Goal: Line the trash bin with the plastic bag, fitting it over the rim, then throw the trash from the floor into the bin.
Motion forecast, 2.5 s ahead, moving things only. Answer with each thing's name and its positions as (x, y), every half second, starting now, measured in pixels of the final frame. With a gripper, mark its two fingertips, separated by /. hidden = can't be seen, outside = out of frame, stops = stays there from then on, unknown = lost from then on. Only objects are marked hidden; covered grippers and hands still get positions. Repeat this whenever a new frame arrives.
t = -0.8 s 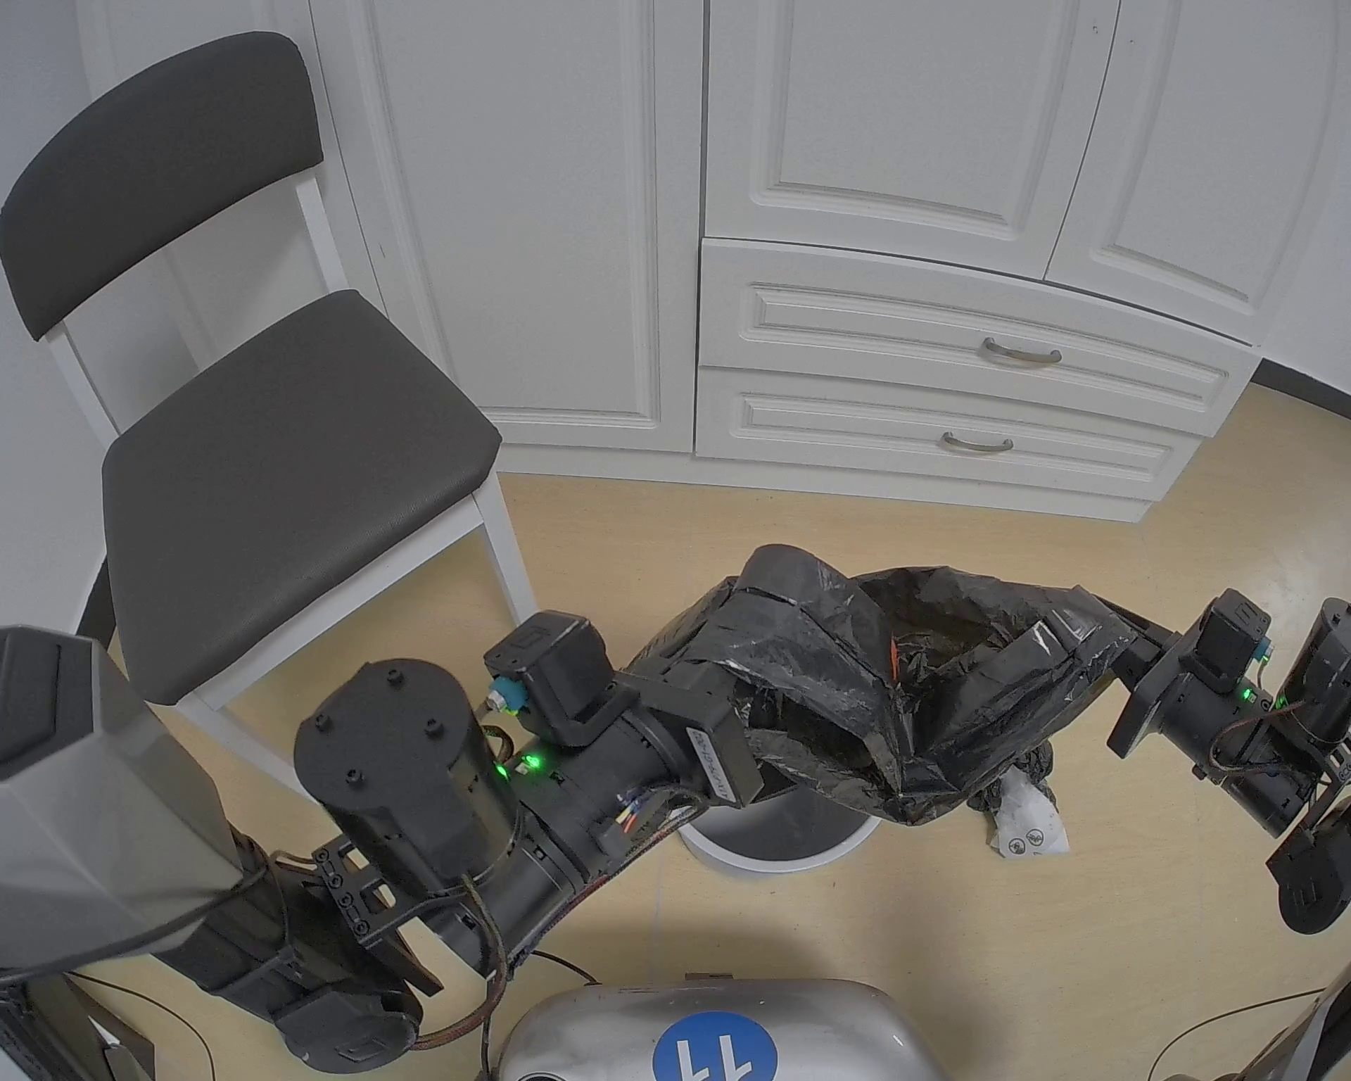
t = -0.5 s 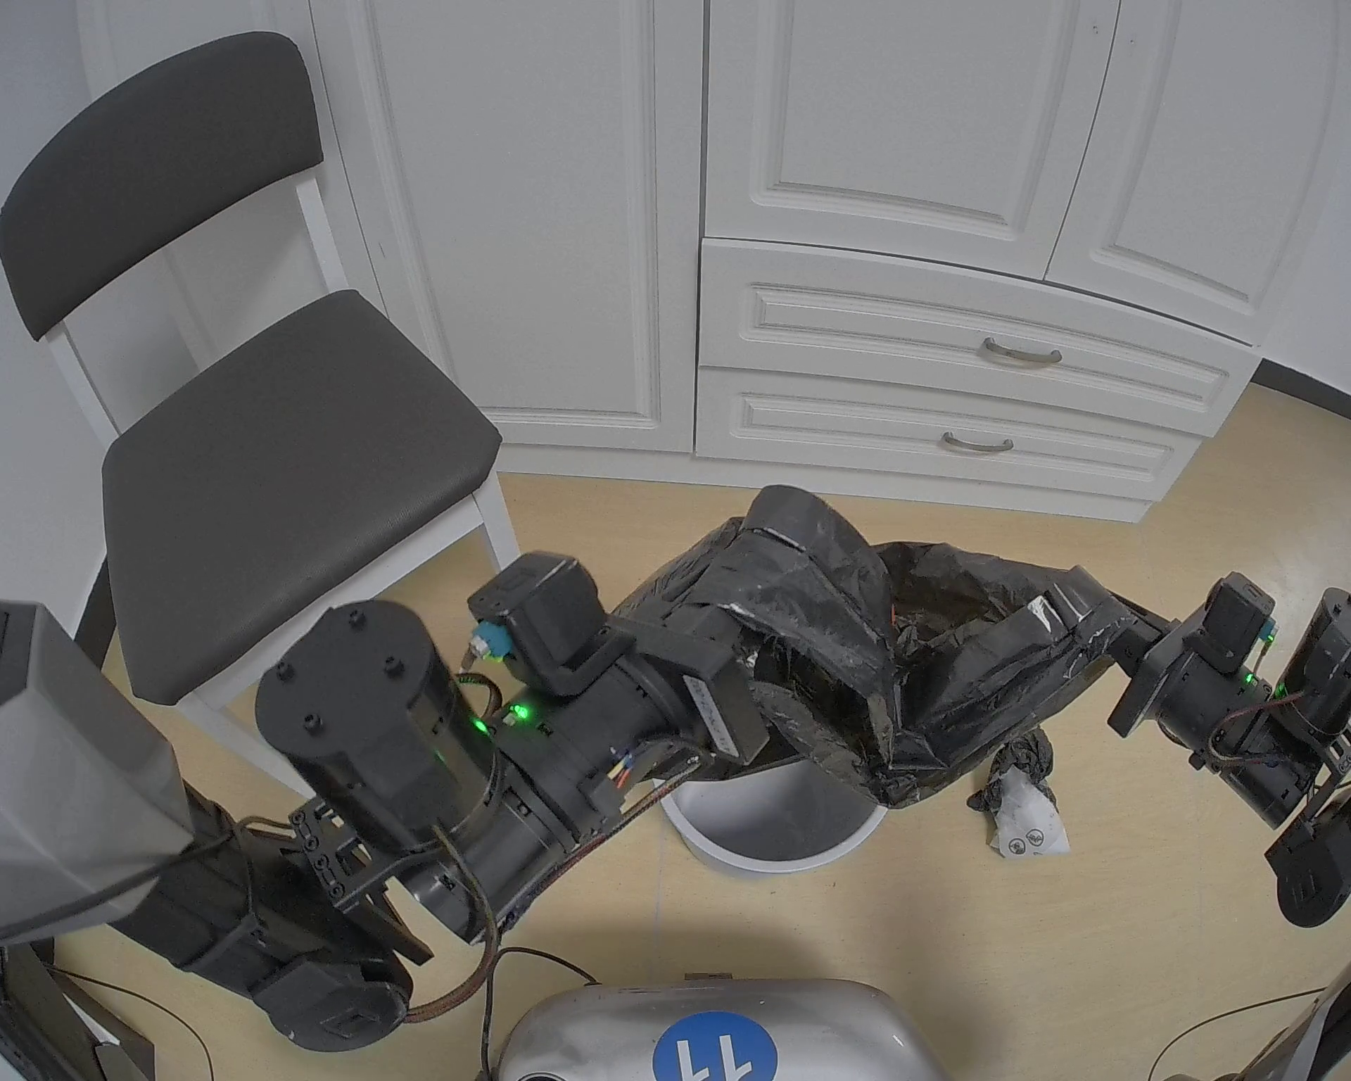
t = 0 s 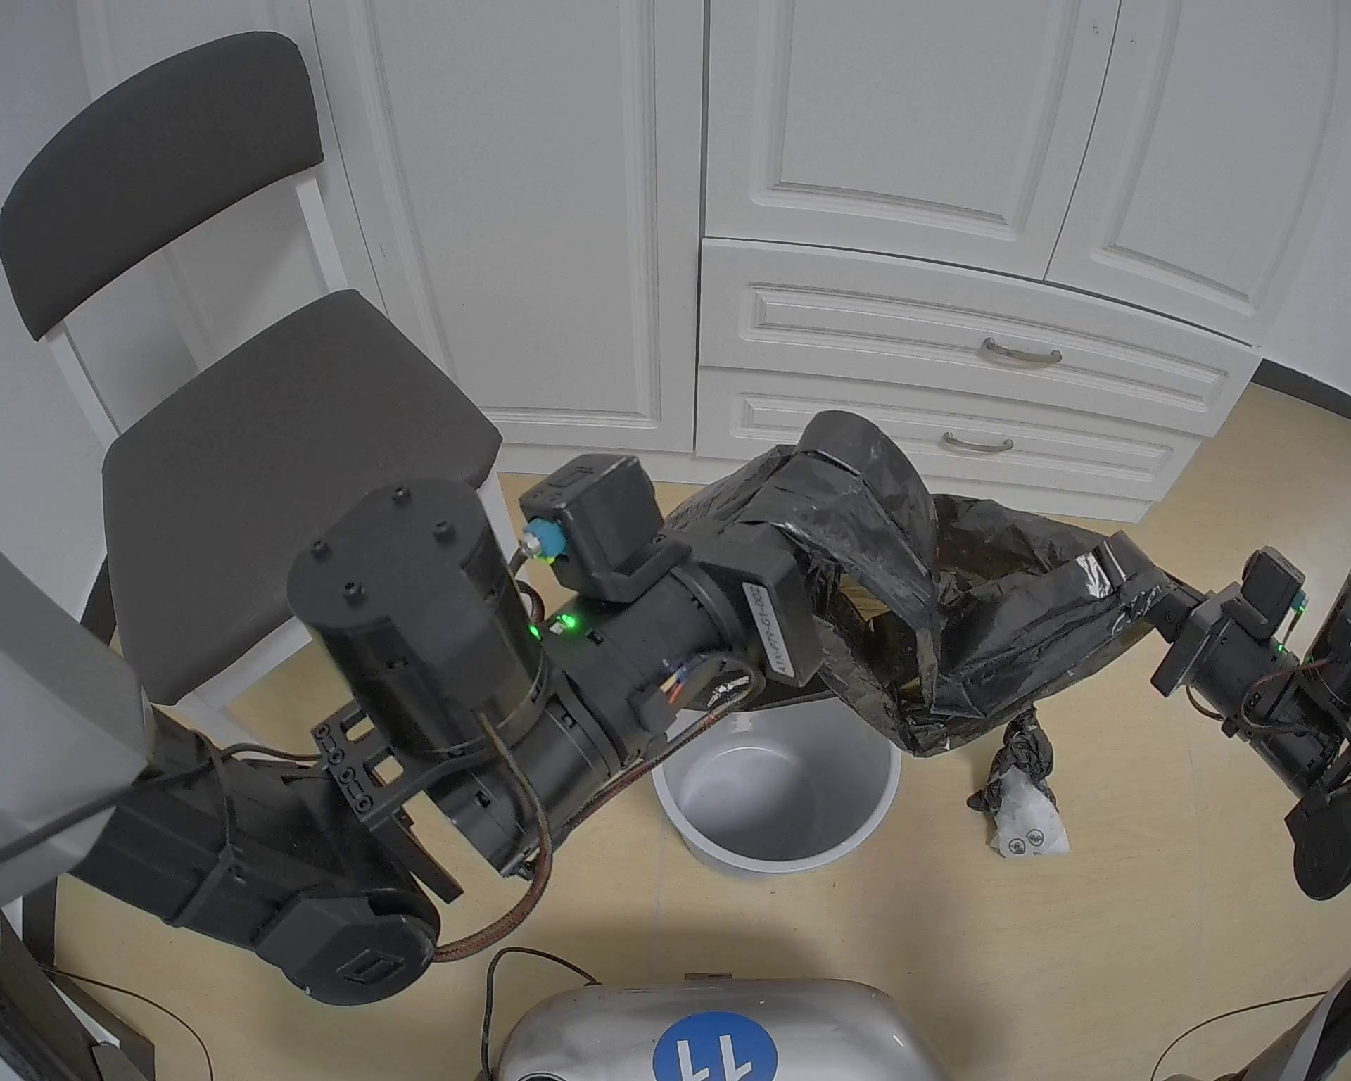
black plastic bag: (895, 591) (878, 667) (862, 694) (814, 708) (747, 714) (692, 718)
robot's left gripper: (802, 481)/(811, 482) (797, 521)/(806, 523) (742, 553)/(751, 554) (640, 498)/(648, 497) (538, 519)/(545, 517) (549, 536)/(556, 535)
robot's right gripper: (1115, 561)/(1118, 559) (1090, 696)/(1093, 696) (1123, 694)/(1125, 693) (1078, 713)/(1080, 712) (977, 725)/(980, 727) (971, 763)/(975, 764)

